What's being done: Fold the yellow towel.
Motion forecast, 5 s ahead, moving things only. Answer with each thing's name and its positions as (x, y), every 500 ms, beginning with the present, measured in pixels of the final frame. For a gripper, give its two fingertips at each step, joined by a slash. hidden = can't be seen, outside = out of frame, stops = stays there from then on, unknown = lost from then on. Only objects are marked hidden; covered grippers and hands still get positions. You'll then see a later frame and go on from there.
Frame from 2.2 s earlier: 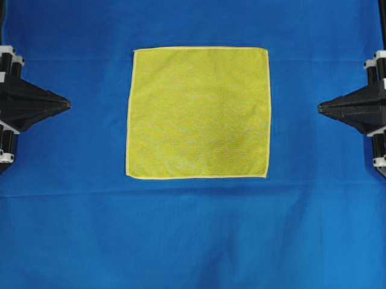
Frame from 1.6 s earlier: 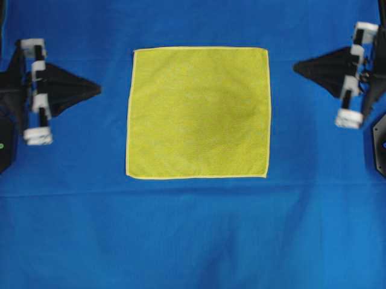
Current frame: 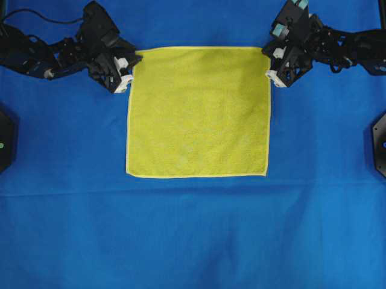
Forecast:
yellow towel: (198, 112) (199, 111) (199, 109) (198, 121) (198, 137) (198, 142) stops
robot's left gripper: (135, 49)/(142, 61) (138, 55)/(140, 58) (138, 54)/(140, 57) (132, 83)/(134, 88) (129, 133)/(130, 137) (130, 150)/(130, 155) (134, 157)/(133, 162) (133, 155)/(132, 178) (127, 165)/(124, 190) (136, 111)/(140, 134) (136, 103)/(142, 124)
robot's right gripper: (262, 56)/(267, 47) (261, 54)/(266, 45) (262, 48)/(268, 38) (261, 81)/(266, 70) (265, 119)/(267, 108) (268, 138)/(271, 127) (268, 146)/(270, 135) (266, 169)/(270, 142) (269, 177)/(271, 144) (262, 130)/(272, 101) (256, 122)/(268, 95)

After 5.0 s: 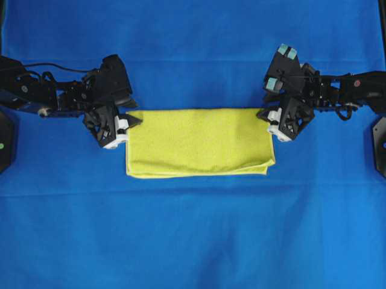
yellow towel: (198, 143) (200, 140) (202, 136) (219, 110) (229, 103) (236, 91) (235, 95) (272, 99) (263, 108) (239, 114) (230, 115)
robot's left gripper: (136, 103)/(142, 124) (135, 114)/(136, 119) (134, 110)/(136, 115) (149, 106)/(150, 113) (163, 127)/(163, 133) (216, 161)/(216, 168) (237, 168)/(236, 175) (294, 177)/(293, 184) (263, 177)/(262, 183) (220, 176)/(220, 182) (218, 170)/(218, 183)
robot's right gripper: (256, 122)/(268, 95) (259, 115)/(263, 105) (265, 111)/(269, 101) (280, 91)/(285, 80) (280, 67)/(285, 57) (245, 21)/(251, 11) (232, 14)/(239, 4) (279, 25)/(287, 16) (256, 34)/(262, 24) (212, 44)/(218, 34) (208, 47)/(216, 32)

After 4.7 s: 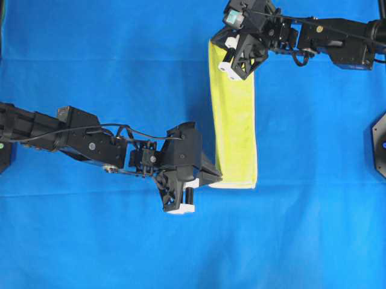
yellow towel: (233, 114) (227, 115) (220, 116) (220, 116) (220, 116) (220, 116) (220, 116) (220, 115) (220, 114) (221, 105) (223, 98)
robot's left gripper: (220, 176)/(220, 183) (214, 154)/(214, 190) (184, 135)/(183, 174) (148, 67)/(154, 107) (143, 62)/(149, 102) (156, 46)/(166, 83) (183, 33)/(197, 62) (192, 39)/(202, 59) (197, 49)/(199, 53) (199, 37)/(202, 42) (201, 32)/(204, 37)
robot's right gripper: (210, 44)/(216, 34) (204, 55)/(220, 24) (219, 49)/(236, 18) (265, 54)/(281, 19) (275, 61)/(290, 26) (263, 59)/(280, 28) (242, 62)/(259, 35) (241, 64)/(258, 40) (247, 59)/(253, 51) (250, 46)/(256, 38) (254, 38)/(261, 29)

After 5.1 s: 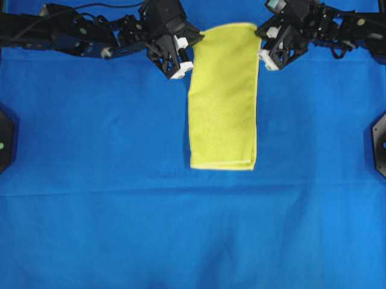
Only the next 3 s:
yellow towel: (224, 98) (223, 116) (223, 130) (222, 134) stops
robot's left gripper: (201, 34)/(203, 39) (196, 80)/(197, 86) (195, 142)/(195, 148) (196, 155)/(196, 161) (197, 144)/(195, 168) (188, 135)/(186, 162) (137, 117)/(133, 149)
robot's right gripper: (254, 36)/(261, 27) (255, 78)/(260, 67) (255, 132)/(258, 121) (251, 146)/(254, 135) (247, 161)/(255, 130) (255, 159)/(261, 124) (302, 131)/(305, 90)

